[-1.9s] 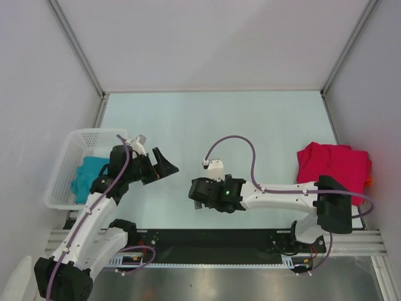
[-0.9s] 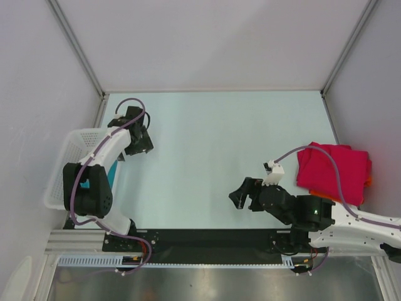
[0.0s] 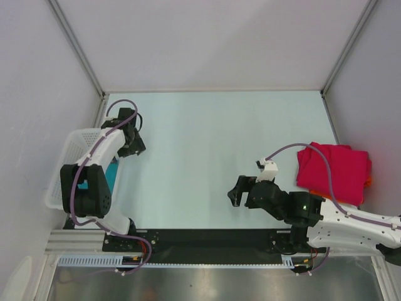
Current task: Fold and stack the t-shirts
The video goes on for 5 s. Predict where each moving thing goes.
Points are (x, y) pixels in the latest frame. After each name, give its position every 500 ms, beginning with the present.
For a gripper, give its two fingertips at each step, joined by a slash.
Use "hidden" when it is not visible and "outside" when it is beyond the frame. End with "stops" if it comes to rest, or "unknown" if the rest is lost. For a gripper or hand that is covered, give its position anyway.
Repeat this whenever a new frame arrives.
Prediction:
white plastic basket: (86, 168) (107, 172) (143, 170) (180, 168) (184, 167) (184, 167) (186, 167) stops
teal t-shirt: (95, 179) (116, 182) (149, 178) (183, 175) (186, 174) (186, 174) (192, 163) (194, 126) (141, 132) (125, 152) (137, 167)
robot's left gripper: (116, 162)/(136, 154) (139, 159)/(140, 158) (195, 164)/(196, 164) (212, 167)/(220, 168) (191, 146)/(208, 148) (171, 165)/(188, 166) (191, 173)/(191, 173) (193, 122)/(193, 122) (142, 134)/(142, 134) (121, 140)/(121, 140) (140, 158)/(140, 158)
robot's right gripper: (229, 193)/(248, 193) (230, 191)/(249, 191) (228, 191)/(246, 191) (228, 190)/(246, 191) (221, 194)/(240, 193) stops

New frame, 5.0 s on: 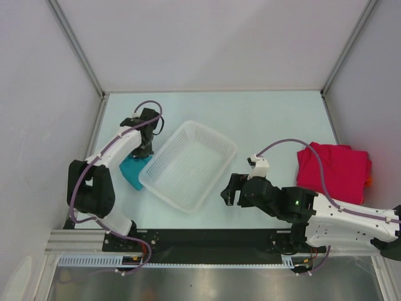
white plastic basket: (188, 166) (211, 171) (215, 172) (217, 172) (211, 172) (198, 169) (236, 141) (276, 112) (285, 107) stops
teal t-shirt: (138, 167) (171, 159) (170, 162) (169, 164) (165, 165) (155, 170) stops
robot's left gripper: (140, 158)/(140, 158) (178, 157)/(178, 157) (167, 158)/(176, 157) (162, 150)/(172, 146) (169, 173)/(178, 171) (170, 193)/(179, 191) (167, 193)/(176, 191) (164, 196)/(174, 195) (164, 198)/(173, 196) (166, 200)/(175, 199) (167, 198)/(176, 197)
robot's right gripper: (222, 193)/(240, 193) (222, 193)/(240, 192) (225, 194)/(244, 194) (227, 195)/(246, 195) (223, 197)/(243, 196) (228, 185)/(229, 186) (269, 148)/(271, 149) (295, 132)/(297, 133) (297, 130)/(307, 136) (275, 105)/(290, 111) (240, 138)/(252, 139)

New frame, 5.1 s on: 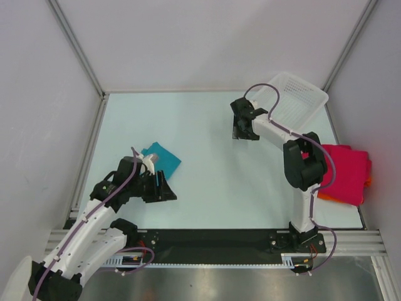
white plastic basket: (285, 107) (298, 106) (308, 105) (309, 105) (309, 105) (310, 105) (321, 109) stops
robot's left gripper: (167, 198)/(176, 197) (167, 199)/(176, 198) (168, 199)/(177, 198) (168, 199)/(177, 197) (169, 197)/(177, 196) (171, 197)/(179, 196) (170, 196)/(178, 196) (169, 197)/(178, 196) (159, 160)/(169, 156) (142, 150)/(148, 143) (134, 151)/(141, 145)
robot's right gripper: (240, 138)/(253, 139) (270, 139)/(281, 142) (292, 143)/(303, 149) (242, 127)/(253, 131) (245, 112)/(255, 115) (256, 125)/(266, 128) (275, 135)/(285, 140) (255, 138)/(266, 141) (207, 160)/(219, 160) (200, 170)/(211, 170) (194, 170)/(204, 170)

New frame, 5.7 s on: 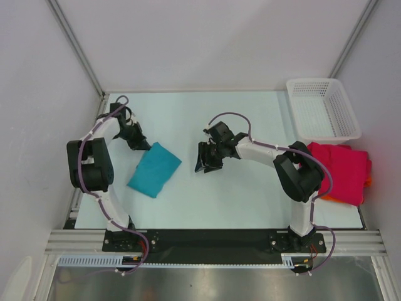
teal t-shirt: (154, 170) (161, 167) (161, 167) (161, 167) (161, 167) (163, 168) (167, 155) (173, 129) (177, 146) (175, 167) (176, 172)
robot's left gripper: (152, 149)/(152, 149) (174, 142)/(174, 142) (163, 147)/(164, 146) (155, 157)/(157, 156) (150, 158)/(159, 155) (154, 164)/(164, 160) (165, 159)/(165, 159) (161, 108)/(161, 108) (161, 120)/(161, 120) (170, 150)/(170, 150) (171, 169)/(174, 166)
robot's right gripper: (196, 171)/(204, 171) (197, 171)/(205, 172) (197, 171)/(205, 172) (201, 170)/(209, 171) (201, 171)/(210, 172) (202, 171)/(210, 172) (201, 172)/(210, 173) (198, 168)/(207, 169) (195, 161)/(204, 162) stops

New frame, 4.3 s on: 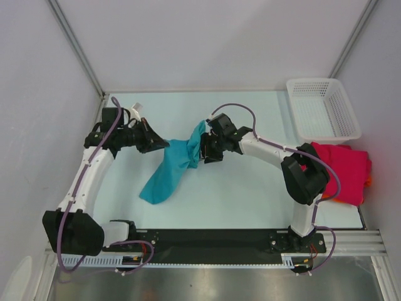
teal t-shirt: (174, 165) (175, 172) (176, 171) (179, 172) (179, 172) (182, 171) stops
robot's left gripper: (168, 144)/(168, 144) (171, 169)/(174, 167) (173, 164)/(176, 161) (188, 162)/(191, 158) (186, 159)/(190, 156) (177, 151)/(181, 148) (173, 158)/(177, 155) (171, 165)/(175, 162) (161, 170)/(165, 167) (142, 183)/(148, 180) (138, 187)/(144, 185)
robot's right gripper: (195, 161)/(204, 162) (196, 162)/(205, 163) (201, 158)/(211, 159) (213, 149)/(224, 150) (216, 156)/(227, 157) (225, 175)/(236, 176) (224, 175)/(234, 176) (217, 175)/(228, 175) (216, 177)/(226, 177) (212, 186)/(222, 185) (216, 181)/(225, 181)

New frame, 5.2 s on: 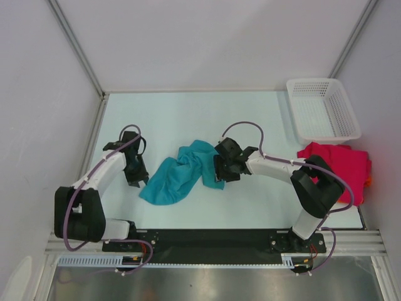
teal t-shirt: (183, 172) (183, 172) (183, 172) (183, 172) (187, 170) (194, 162) (206, 153) (213, 149) (211, 148) (213, 149) (215, 150)
robot's left gripper: (139, 186)/(145, 183) (146, 189)/(151, 187) (139, 178)/(145, 176) (143, 185)/(149, 183) (163, 185)/(163, 185) (154, 156)/(154, 156) (138, 135)/(138, 135) (129, 125)/(129, 125) (109, 108)/(109, 108) (107, 114)/(107, 114) (95, 93)/(95, 93)
robot's right gripper: (216, 180)/(226, 180) (217, 181)/(227, 181) (217, 182)/(226, 181) (216, 182)/(226, 182) (219, 183)/(219, 183) (247, 151)/(247, 151) (281, 121)/(281, 121) (299, 116)/(299, 116) (317, 100)/(317, 100) (322, 105)/(322, 105) (332, 99)/(332, 99)

